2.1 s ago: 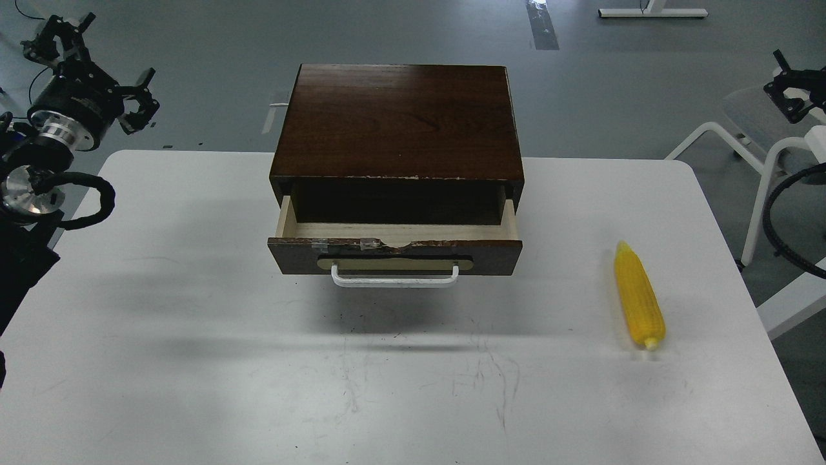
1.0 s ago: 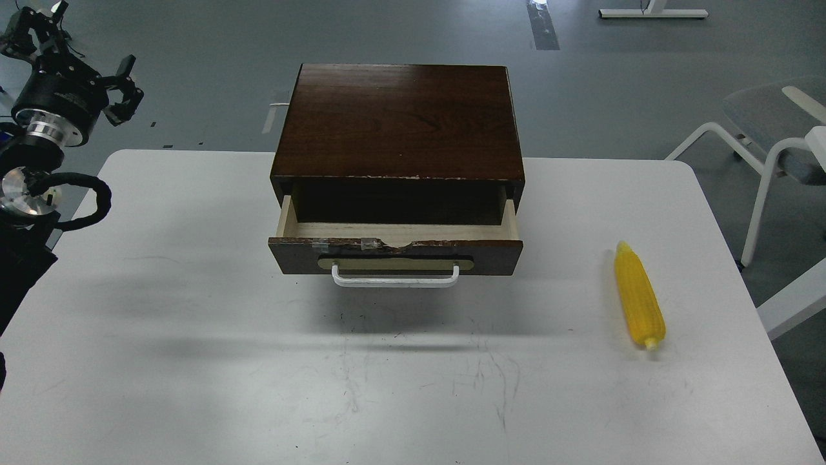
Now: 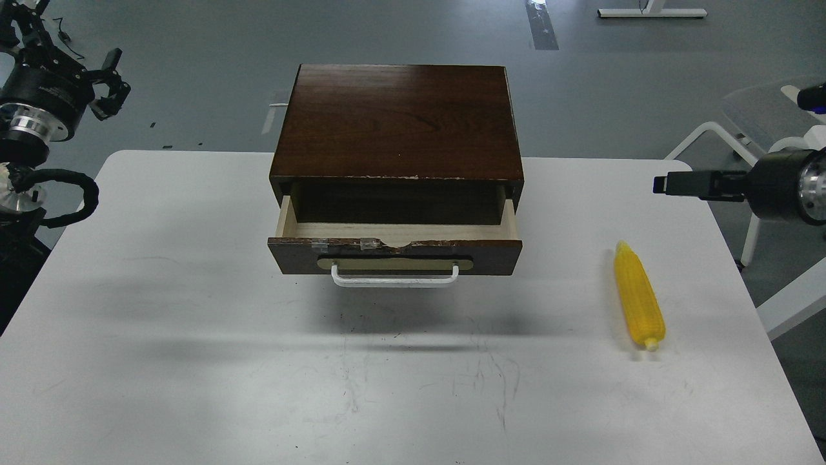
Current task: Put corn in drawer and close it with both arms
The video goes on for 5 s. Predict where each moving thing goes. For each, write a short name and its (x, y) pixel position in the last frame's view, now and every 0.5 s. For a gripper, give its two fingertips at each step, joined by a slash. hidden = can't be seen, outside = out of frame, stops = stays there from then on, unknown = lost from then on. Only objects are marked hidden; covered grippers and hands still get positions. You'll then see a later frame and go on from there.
yellow corn cob: (639, 296) (639, 296) (638, 296) (631, 274) (617, 156) (550, 97) (404, 178) (386, 204) (401, 211) hidden (394, 196)
robot's left gripper: outside/(107, 42) outside/(105, 41) outside/(100, 48) outside/(88, 46) outside/(70, 41) outside/(79, 39) outside/(75, 38) outside/(52, 35) outside/(35, 26) outside/(73, 43) outside/(176, 6)
robot's right gripper: (657, 202)/(708, 207) (652, 276)/(700, 279) (627, 291)/(667, 295) (620, 293)/(627, 293) (654, 180)/(660, 179) (516, 104)/(520, 99) (423, 199)/(424, 192) (412, 232)/(413, 189) (403, 203)/(412, 148) (446, 57)/(494, 28) outside/(623, 21)

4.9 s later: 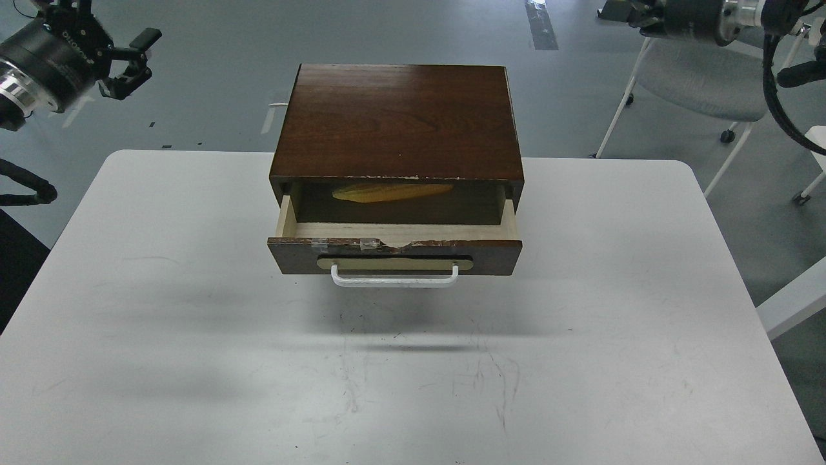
yellow corn cob: (392, 191) (404, 216) (410, 232) (410, 232) (410, 232) (410, 230) (407, 219) (405, 211) hidden hidden hidden
wooden drawer with white handle: (395, 231) (395, 231) (395, 231) (395, 231) (395, 231) (394, 230) (392, 222) (391, 214) (395, 199) stops
robot's left gripper: outside/(156, 8) (330, 116)/(329, 117) (411, 296)/(411, 296) (385, 348)/(385, 348) (376, 310)/(376, 310) (371, 282)/(371, 282) (357, 263)/(357, 263) (353, 248)/(353, 248) (340, 230)/(340, 230) (346, 232)/(346, 232) (354, 236)/(354, 236)
robot's right gripper: outside/(612, 12) outside/(687, 22) (758, 58)/(691, 96) (761, 66)/(693, 100) (758, 80)/(692, 113) stops

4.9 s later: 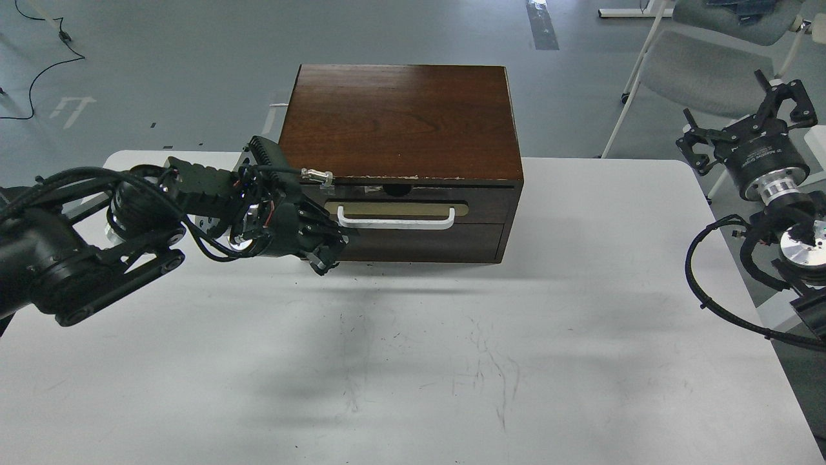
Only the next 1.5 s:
robot's left gripper: (353, 234)/(353, 234) (364, 230)/(358, 225) outside outside
robot's right gripper: (759, 78)/(692, 111) (762, 71)/(695, 105) (787, 30)/(712, 65) (783, 24)/(708, 59)

